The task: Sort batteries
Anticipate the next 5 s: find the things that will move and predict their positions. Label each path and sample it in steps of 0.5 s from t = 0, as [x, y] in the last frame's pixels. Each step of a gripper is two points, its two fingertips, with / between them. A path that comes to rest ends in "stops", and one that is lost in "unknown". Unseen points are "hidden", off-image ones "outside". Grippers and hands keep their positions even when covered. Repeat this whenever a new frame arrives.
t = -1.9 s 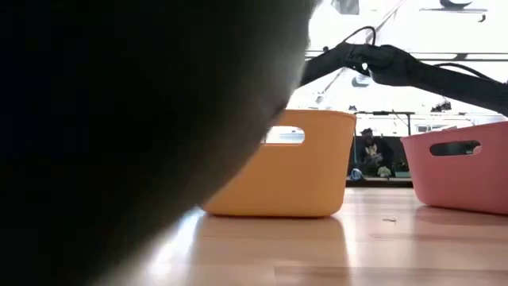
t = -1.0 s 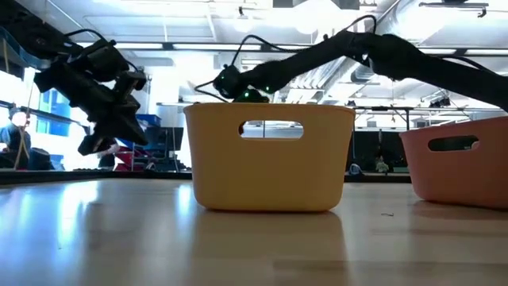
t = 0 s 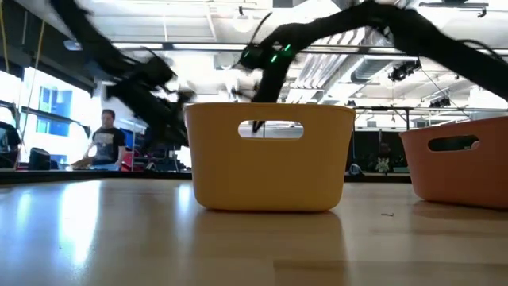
black and copper battery: hidden hidden hidden hidden hidden hidden [403, 185] [399, 183] [370, 181] [352, 180] [356, 181]
robot's left gripper: [195, 149]/[195, 149] [229, 176]/[229, 176] [241, 165]/[241, 165] [168, 133]/[168, 133] [179, 124]/[179, 124] [183, 122]/[183, 122] [185, 122]/[185, 122] [185, 122]/[185, 122] [189, 122]/[189, 122] [192, 121]/[192, 121] [193, 119]/[193, 119]
robot's right gripper: [253, 135]/[253, 135] [288, 75]/[288, 75] [310, 88]/[310, 88] [341, 153]/[341, 153] [369, 174]/[371, 175] [396, 181]/[417, 183] [410, 191]/[436, 193] [399, 172]/[413, 172] [375, 175]/[385, 173] [343, 170]/[357, 170] [350, 184]/[364, 185]

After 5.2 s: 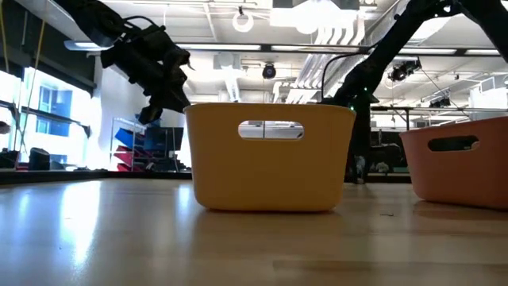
black and copper battery: [359, 181] [324, 119] hidden hidden hidden hidden hidden hidden hidden hidden hidden
robot's left gripper: [193, 116]/[193, 116] [182, 85]/[182, 85] [187, 99]/[187, 99] [188, 99]/[188, 99] [191, 101]/[191, 101] [194, 100]/[194, 100] [195, 97]/[195, 97] [198, 106]/[198, 106] [174, 131]/[174, 131] [145, 155]/[145, 155] [160, 126]/[160, 126]
robot's right gripper: [359, 190]/[363, 190] [326, 130]/[327, 131] [267, 112]/[276, 126] [325, 114]/[326, 120] [326, 186]/[319, 185] [320, 188]/[320, 188] [383, 106]/[383, 107] [499, 111]/[506, 120] [296, 64]/[306, 85] [239, 172]/[249, 177] [239, 193]/[250, 194]

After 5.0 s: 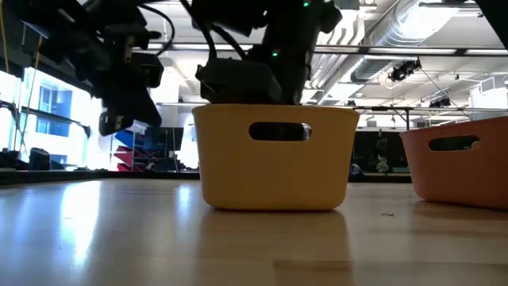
yellow plastic basket: [275, 156] [270, 156] [267, 156] [265, 156] [259, 157] [263, 159] stops
black and copper battery: hidden hidden hidden hidden hidden hidden [264, 133] [371, 91] hidden hidden hidden
robot's left gripper: [160, 126]/[160, 126] [167, 118]/[167, 118] [144, 139]/[144, 139] [131, 165]/[131, 165] [128, 163]/[128, 163] [151, 154]/[151, 154] [157, 138]/[157, 138] [156, 129]/[156, 129] [157, 127]/[157, 127] [220, 104]/[220, 104] [320, 113]/[320, 113]
robot's right gripper: [239, 193]/[250, 194] [230, 184]/[237, 185] [210, 164]/[236, 175] [218, 197]/[251, 206] [230, 222]/[254, 225] [250, 214]/[254, 214] [240, 142]/[242, 142] [373, 98]/[375, 97] [493, 124]/[503, 123] [430, 99]/[463, 102] [370, 35]/[394, 45]

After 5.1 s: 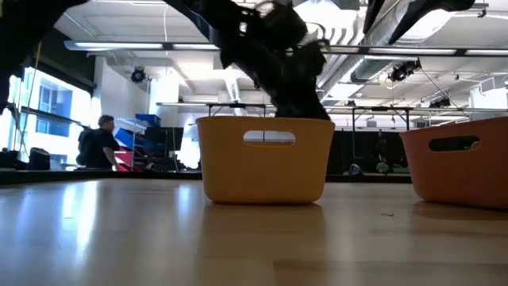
yellow plastic basket: [265, 160] [242, 159] [154, 158] [119, 156] [110, 156] stops
black and copper battery: hidden hidden [273, 180] [273, 180] [273, 180] [273, 180] [269, 180] [260, 180] [248, 180] [236, 180] [222, 179]
robot's left gripper: [329, 126]/[329, 126] [306, 180]/[306, 180] [244, 177]/[244, 177] [170, 167]/[170, 167] [182, 108]/[182, 108] [205, 84]/[205, 84] [205, 87]/[205, 87] [205, 87]/[205, 87] [202, 89]/[202, 89] [201, 89]/[201, 89] [176, 135]/[176, 135]
robot's right gripper: [366, 35]/[389, 45] [362, 34]/[384, 44] [344, 37]/[365, 47] [321, 50]/[339, 59] [288, 134]/[303, 139] [265, 154]/[279, 158] [266, 178]/[280, 180] [262, 154]/[271, 156] [264, 180]/[271, 181] [271, 172]/[272, 172] [217, 138]/[218, 139]

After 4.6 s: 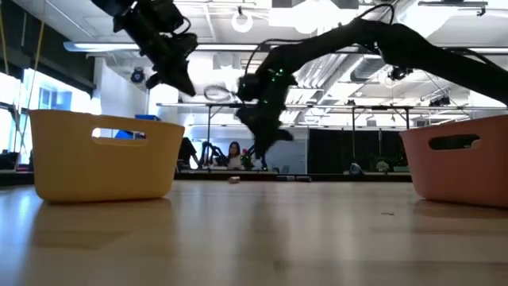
pink plastic basket: [467, 163] [467, 163] [467, 163] [467, 163] [467, 163] [467, 163] [468, 163] [479, 162] [498, 161] [504, 161] [504, 161]
black and copper battery: [234, 180] [219, 179] [219, 179] [280, 183] [341, 187] [389, 189] [413, 190] hidden [444, 192] [441, 192] [447, 193]
robot's left gripper: [195, 94]/[195, 94] [179, 147]/[179, 147] [197, 183]/[197, 183] [223, 184]/[223, 184] [214, 153]/[214, 153] [198, 144]/[198, 144] [199, 143]/[199, 143] [207, 141]/[207, 141] [208, 139]/[208, 139] stops
robot's right gripper: [258, 160]/[259, 160] [234, 124]/[234, 125] [278, 57]/[278, 57] [303, 59]/[303, 59] [345, 127]/[345, 127] [399, 197]/[399, 197] [402, 160]/[402, 160] [468, 177]/[468, 177] [482, 188]/[482, 188] [460, 177]/[463, 177] [430, 192]/[472, 197]

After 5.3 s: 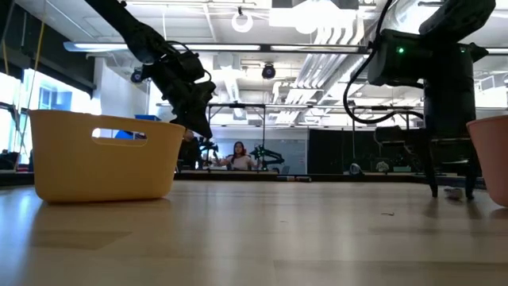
black and copper battery: [303, 180] [303, 180] [303, 180] [303, 180] [303, 180] [303, 180] [303, 180] [303, 180] [338, 150] [360, 132] hidden
robot's left gripper: [210, 137]/[210, 137] [210, 137]/[210, 137] [212, 130]/[212, 130] [217, 129]/[217, 129] [216, 124]/[216, 124] [214, 115]/[214, 115] stops
robot's right gripper: [441, 208]/[473, 212] [448, 193]/[452, 193] [485, 99]/[488, 100] outside [349, 115]/[372, 130] [294, 161]/[309, 165] [295, 180]/[307, 180] [303, 183]/[307, 183] [318, 152]/[319, 152] [410, 118]/[412, 119] outside

